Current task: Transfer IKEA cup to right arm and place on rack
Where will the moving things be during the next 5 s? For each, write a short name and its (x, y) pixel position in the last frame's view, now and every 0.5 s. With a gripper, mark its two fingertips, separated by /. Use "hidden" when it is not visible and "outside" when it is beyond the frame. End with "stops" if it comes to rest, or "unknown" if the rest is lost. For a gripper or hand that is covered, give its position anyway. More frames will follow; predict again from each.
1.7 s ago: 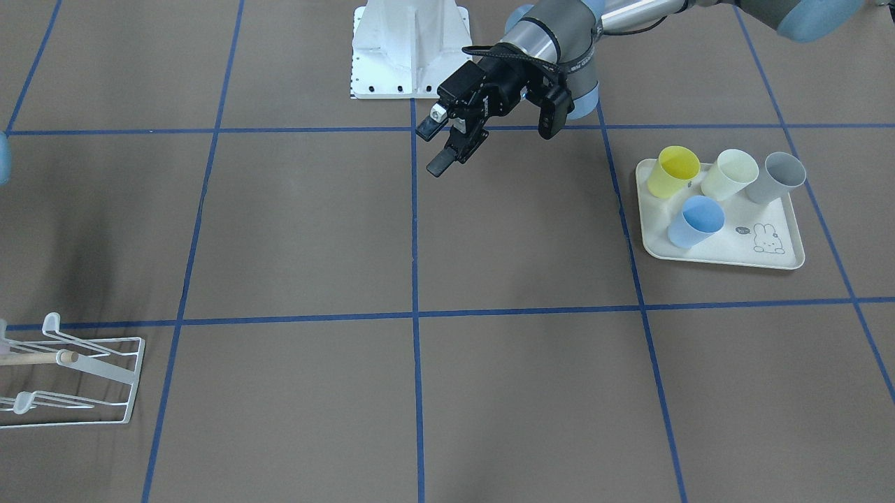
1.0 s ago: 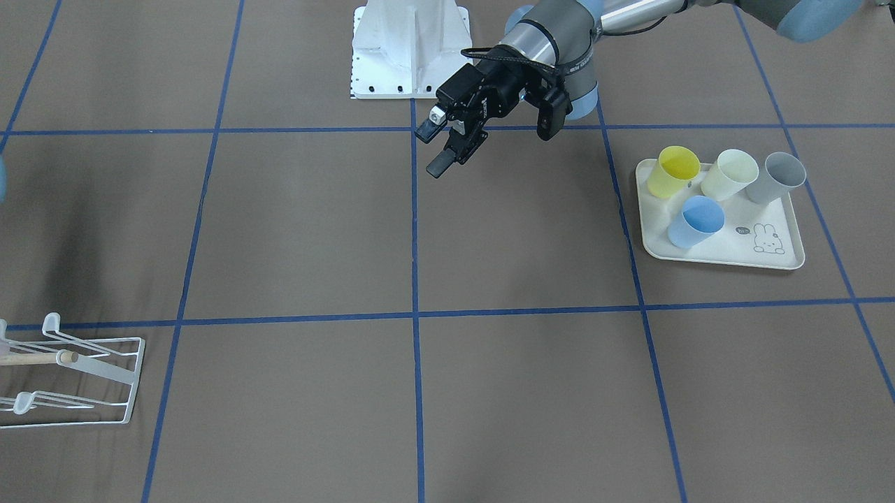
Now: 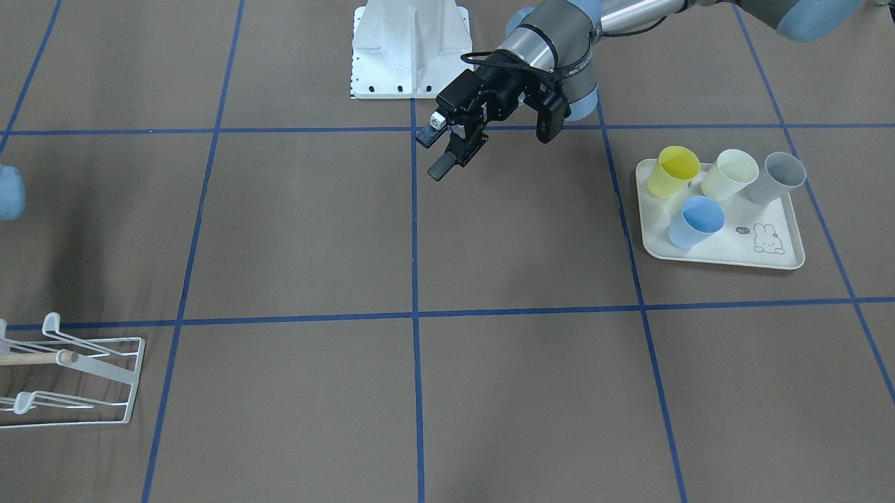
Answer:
robot's left gripper: (431, 177)/(421, 145) (433, 180)/(422, 149) (434, 182)/(423, 152) (434, 181)/(423, 151) (436, 179)/(425, 147) (490, 167)/(475, 131) (573, 163)/(543, 134) (660, 183)/(614, 163) (720, 206)/(668, 188) (746, 230)/(696, 212) (761, 240)/(712, 222)
robot's right gripper: outside outside outside outside outside outside outside (21, 272)/outside (154, 235)/(112, 255) (223, 220)/(182, 242) (238, 216)/(198, 238)

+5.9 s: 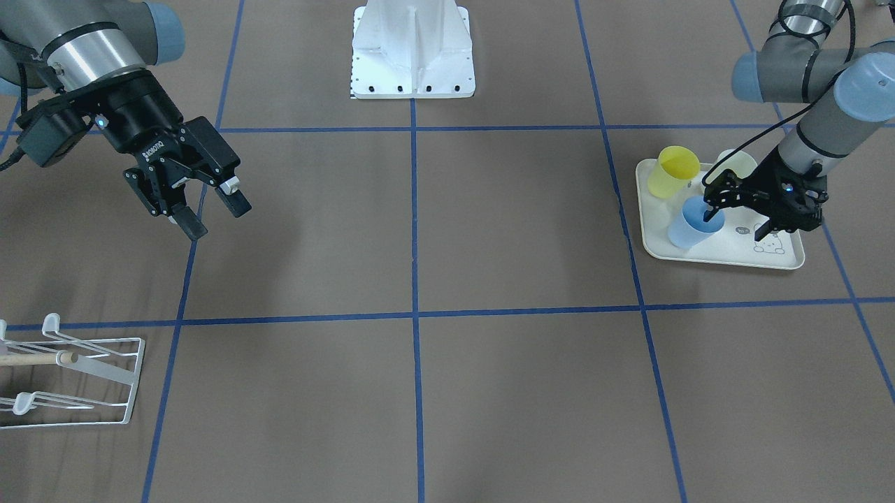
light blue cup: (696, 222) (696, 222) (697, 223) (704, 226) (744, 236) (746, 248) (700, 264) (648, 260) (594, 248) (540, 236) (494, 216)
robot's left gripper: (754, 237)/(707, 219) (745, 238)/(709, 224) (734, 237)/(710, 227) (721, 231)/(717, 229) (759, 232)/(758, 232) (793, 259)/(791, 259) (728, 266)/(727, 266) (613, 259)/(613, 259) (558, 263)/(559, 263) (534, 237)/(535, 237) (473, 205)/(474, 205)
robot's right gripper: (245, 214)/(204, 237) (244, 216)/(203, 238) (244, 218)/(203, 239) (244, 218)/(203, 239) (247, 216)/(206, 238) (258, 212)/(217, 236) (286, 209)/(248, 234) (312, 191)/(282, 220) (331, 163)/(313, 200) (344, 129)/(338, 174) (356, 126)/(351, 169)

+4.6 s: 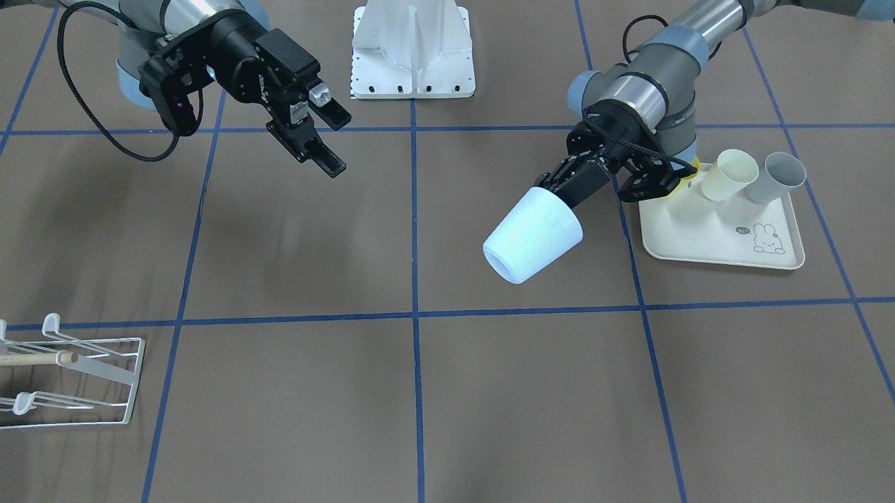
light blue cup: (533, 235) (489, 213) (453, 189) (420, 165) (386, 141) (372, 133) (366, 131) (362, 133) (357, 135) (244, 183) (131, 231)
robot's left gripper: (525, 233)/(526, 232) (469, 202)/(470, 202) (433, 173)/(434, 172) (399, 151)/(399, 151) (382, 139)/(382, 139) (372, 134)/(373, 134) (369, 133)/(369, 133) (368, 131)/(374, 128) (375, 123)/(399, 108) (412, 118)/(433, 89) (450, 125)/(463, 89)
robot's right gripper: (346, 126)/(341, 171) (357, 128)/(351, 170) (360, 133)/(353, 174) (362, 132)/(355, 173) (363, 132)/(356, 172) (365, 131)/(358, 171) (367, 131)/(360, 170) (373, 139)/(368, 169) (359, 147)/(355, 177) (279, 205)/(276, 231) (140, 269)/(112, 281)

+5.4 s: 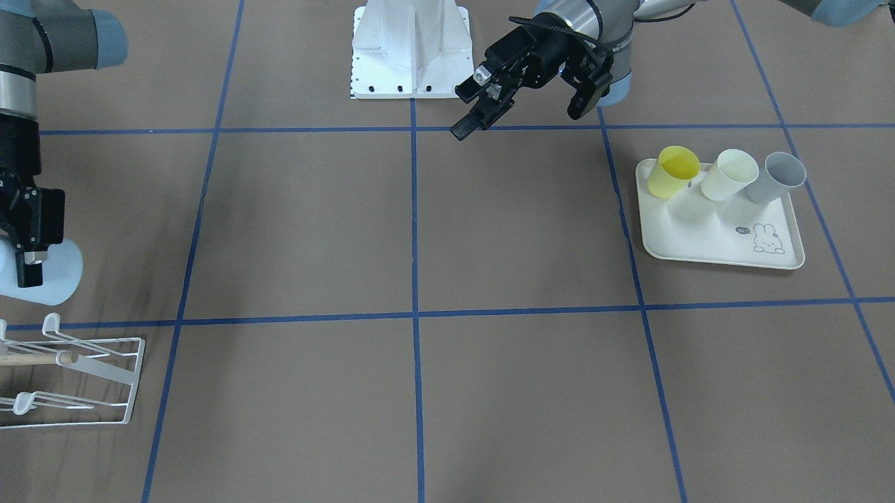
light blue cup: (36, 271) (19, 289) (1, 307) (1, 318) (1, 330) stops
robot's left gripper: (455, 135)/(460, 98) (455, 140)/(459, 104) (454, 141)/(458, 107) (454, 144)/(457, 110) (454, 144)/(457, 111) (454, 144)/(456, 111) (454, 145)/(456, 111) (455, 147)/(457, 115) stops
robot's right gripper: (29, 287)/outside outside outside outside outside outside outside outside outside outside outside

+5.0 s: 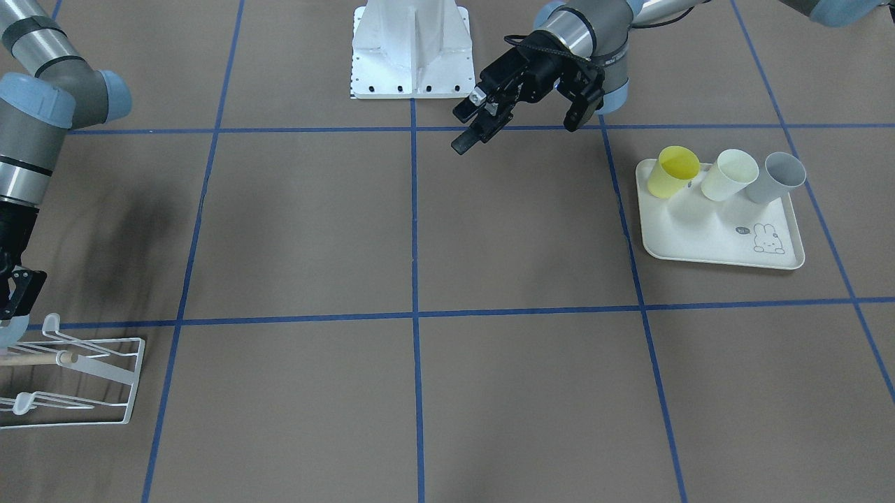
light blue cup: (3, 327) (5, 328) (6, 329) (8, 330) (18, 329) (27, 328) stops
robot's left gripper: (455, 150)/(457, 119) (455, 150)/(457, 119) (455, 150)/(457, 118) (454, 150)/(456, 118) (454, 150)/(457, 118) (474, 154)/(472, 122) (565, 172)/(550, 143) (682, 175)/(656, 151) (772, 176)/(733, 156) (821, 180)/(778, 162) (843, 183)/(798, 167)
robot's right gripper: outside outside outside outside (4, 343)/outside (14, 317)/outside (52, 287)/outside (99, 262)/(34, 271) (151, 236)/(97, 249) (217, 214)/(177, 230) (249, 204)/(213, 221)

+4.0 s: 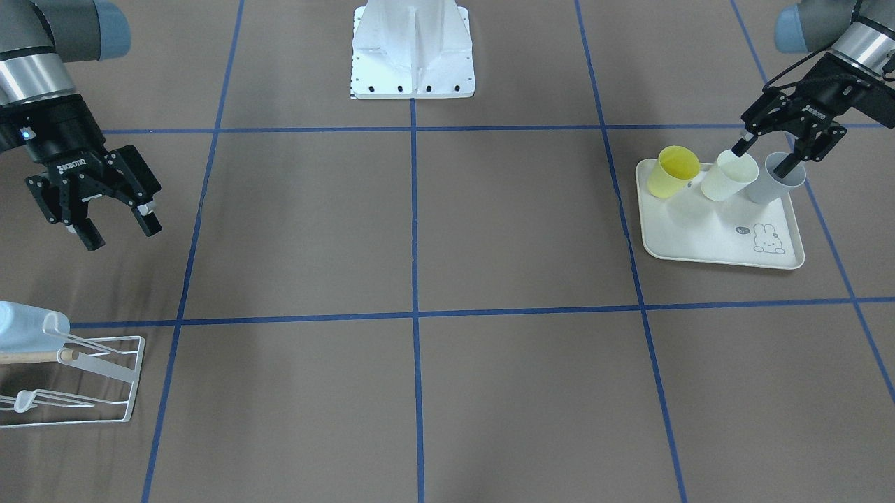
grey cup: (776, 177) (776, 177) (776, 177) (776, 177) (781, 179) (789, 181) (798, 183) (806, 198) (813, 229) (809, 254) (739, 246)
robot's left gripper: (772, 176)/(733, 156) (821, 180)/(778, 161) (843, 183)/(798, 167) (841, 184)/(796, 169) (829, 184)/(785, 168) (812, 186)/(789, 178) (801, 182)/(800, 182) (846, 204)/(845, 204) (858, 238)/(857, 238) (835, 253)/(834, 253) (766, 247)/(766, 247)
robot's right gripper: (151, 236)/(96, 249) (217, 214)/(177, 231) (249, 204)/(213, 221) (254, 204)/(218, 220) (254, 205)/(217, 221) (254, 204)/(217, 221) (254, 203)/(218, 219) (257, 200)/(221, 218) (270, 203)/(240, 220) (327, 190)/(306, 210) (395, 167)/(375, 190)

